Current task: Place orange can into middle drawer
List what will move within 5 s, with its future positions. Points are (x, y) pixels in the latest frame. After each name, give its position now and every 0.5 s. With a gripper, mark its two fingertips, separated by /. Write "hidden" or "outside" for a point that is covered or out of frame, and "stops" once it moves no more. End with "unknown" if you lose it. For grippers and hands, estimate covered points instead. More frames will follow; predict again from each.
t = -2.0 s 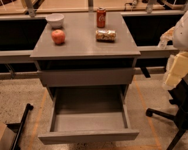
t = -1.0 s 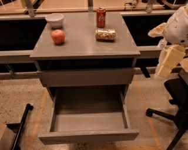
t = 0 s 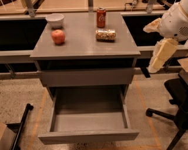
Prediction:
robot gripper: (151, 71)/(144, 30) (144, 63)/(138, 26) (137, 55)/(132, 22) (133, 50)/(130, 19) (127, 47)/(126, 18) (118, 46)/(120, 19) (112, 45)/(116, 20) (111, 45)/(115, 19) (108, 45)/(113, 20) (105, 46)/(110, 21) (104, 45)/(110, 25)

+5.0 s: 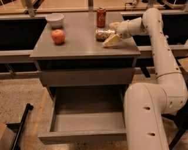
orange can: (106, 35) (106, 35) (106, 34) (106, 35) (108, 36) (115, 39) (121, 42) (119, 43) (117, 46) (113, 55) (104, 78)
robot gripper: (104, 45)/(110, 25) (105, 40)/(109, 28) (106, 39)/(110, 28) (107, 40)/(110, 29) (110, 40)/(112, 29) (116, 43)/(118, 31) (122, 47)/(124, 34) (121, 48)/(122, 35) (118, 51)/(120, 37) (114, 61)/(116, 46) (105, 84)/(107, 70)

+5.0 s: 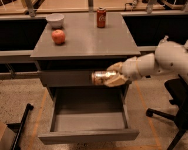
orange can: (104, 78) (99, 92) (97, 95) (92, 103) (88, 109) (87, 111) (86, 113) (86, 113) (87, 113) (88, 116) (89, 118)
robot gripper: (105, 84)/(107, 70) (100, 97)/(102, 85) (98, 100)/(100, 88) (93, 108)/(95, 96) (90, 114)/(91, 103) (88, 116)/(89, 105) (88, 117)/(89, 106) (87, 117)/(88, 107) (88, 117)/(89, 107) (89, 120)/(91, 107) (91, 124)/(94, 106)

